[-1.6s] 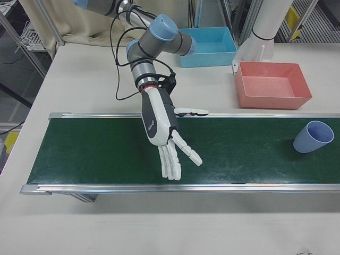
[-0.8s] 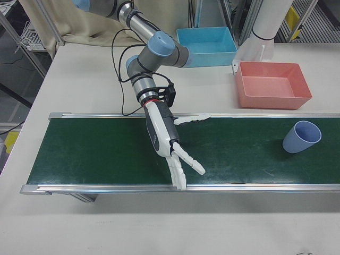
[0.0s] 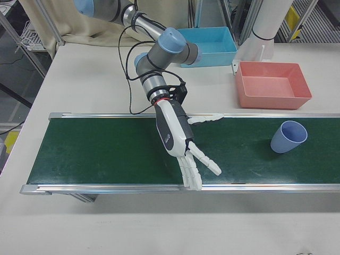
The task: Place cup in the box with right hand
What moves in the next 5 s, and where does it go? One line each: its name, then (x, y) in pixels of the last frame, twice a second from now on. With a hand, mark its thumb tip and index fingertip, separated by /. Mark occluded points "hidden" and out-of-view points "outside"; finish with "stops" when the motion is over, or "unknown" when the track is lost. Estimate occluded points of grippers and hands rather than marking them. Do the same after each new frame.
blue plastic cup: (289, 137) (282, 137) (275, 137) (268, 137) (262, 137) (256, 136) (249, 136) (241, 136) (236, 135) (237, 132) (244, 121)
five-fingered robot hand: (223, 116)/(220, 173) (228, 116)/(227, 172) (233, 116)/(233, 171) (238, 116)/(240, 169) (241, 112)/(245, 166) (244, 111)/(249, 164) (242, 114)/(250, 163) (241, 118)/(251, 162) (240, 120)/(252, 160) (238, 117)/(255, 152) (243, 108)/(265, 136)

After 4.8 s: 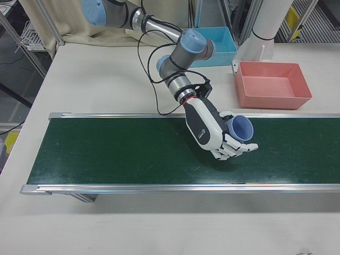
blue plastic cup: (237, 130) (257, 104) (277, 79) (279, 72) (279, 67) (278, 64) (278, 79) (280, 88) (283, 88) stops
five-fingered robot hand: (237, 115)/(257, 147) (254, 93)/(279, 117) (271, 72)/(300, 88) (274, 65)/(303, 81) (276, 61)/(303, 78) (278, 57)/(303, 75) (278, 56)/(303, 75) (280, 60)/(304, 77) (274, 75)/(299, 87) (230, 102)/(252, 121) (166, 129)/(165, 160)

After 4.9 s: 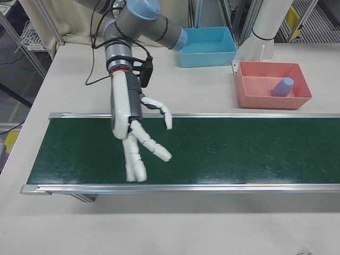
five-fingered robot hand: (169, 129)/(170, 159) (140, 130)/(126, 165) (111, 131)/(82, 172) (82, 133)/(38, 178) (95, 133)/(57, 178) (105, 131)/(73, 174) (104, 123)/(73, 164) (102, 115)/(73, 153) stops

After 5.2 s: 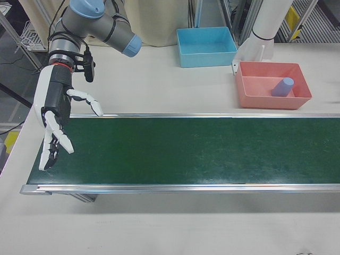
blue plastic cup: (283, 88) (273, 87) (267, 87) hidden hidden hidden hidden hidden hidden hidden hidden
five-fingered robot hand: (101, 115)/(72, 152) (102, 116)/(73, 153) (104, 117)/(76, 154) (108, 119)/(81, 156) (109, 119)/(82, 156) (105, 117)/(78, 154) (104, 115)/(76, 152) (103, 113)/(74, 149) (104, 113)/(75, 149) (104, 113)/(75, 149) (103, 110)/(74, 146)

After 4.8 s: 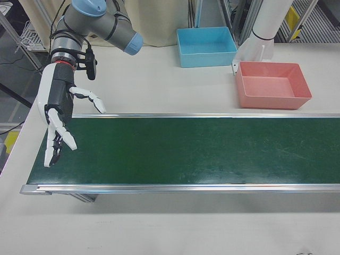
five-fingered robot hand: (105, 113)/(75, 149) (101, 106)/(72, 140) (101, 103)/(76, 138) (104, 102)/(85, 140) (106, 102)/(85, 141) (106, 103)/(81, 143) (107, 103)/(76, 144) (114, 102)/(88, 141) (121, 100)/(101, 137) (129, 99)/(115, 133) (139, 104)/(129, 136)

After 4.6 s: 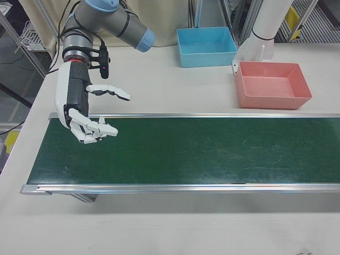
five-fingered robot hand: (130, 99)/(117, 133) (141, 106)/(132, 136) (145, 110)/(135, 143) (147, 115)/(136, 151) (150, 119)/(137, 159) (149, 120)/(136, 161) (148, 119)/(134, 160) (147, 120)/(133, 161) (146, 121)/(132, 163) stops

